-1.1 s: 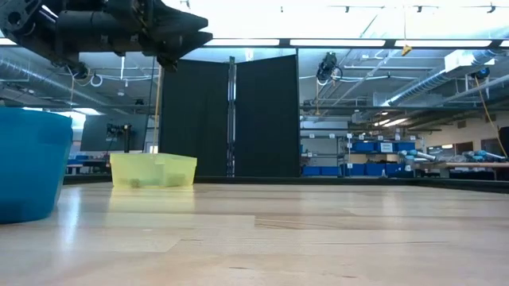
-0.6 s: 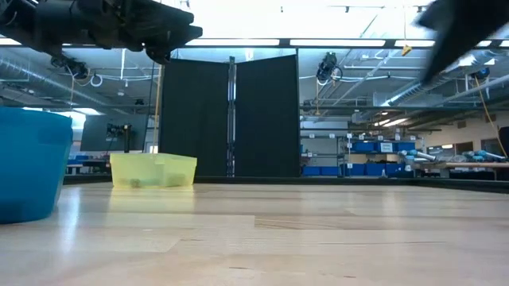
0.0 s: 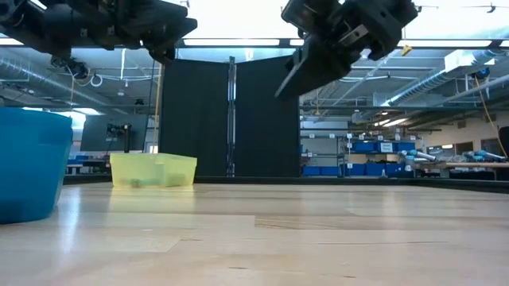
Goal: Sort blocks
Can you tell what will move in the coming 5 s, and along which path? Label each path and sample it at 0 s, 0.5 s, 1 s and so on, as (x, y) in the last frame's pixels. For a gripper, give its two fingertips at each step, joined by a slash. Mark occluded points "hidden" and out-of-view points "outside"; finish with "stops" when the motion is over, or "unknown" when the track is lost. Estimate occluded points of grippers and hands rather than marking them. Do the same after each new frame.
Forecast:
robot's left gripper: (195, 21)/(185, 10) (187, 6)/(187, 6) (175, 10)/(175, 10) (165, 15)/(165, 15) (151, 15)/(150, 15) (126, 22)/(125, 21) (123, 35)/(122, 34) (130, 45)/(130, 45) (136, 57)/(135, 56) (138, 65)/(138, 65) (139, 79)/(139, 78)
robot's right gripper: (283, 99)/(283, 99) (306, 59)/(306, 59) (348, 52)/(348, 52) (371, 52)/(371, 52) (373, 62)/(372, 62) (376, 57)/(376, 58) (394, 64)/(394, 64) (399, 62)/(399, 62) (391, 70)/(391, 70) (385, 81)/(385, 81) (382, 104)/(382, 104)

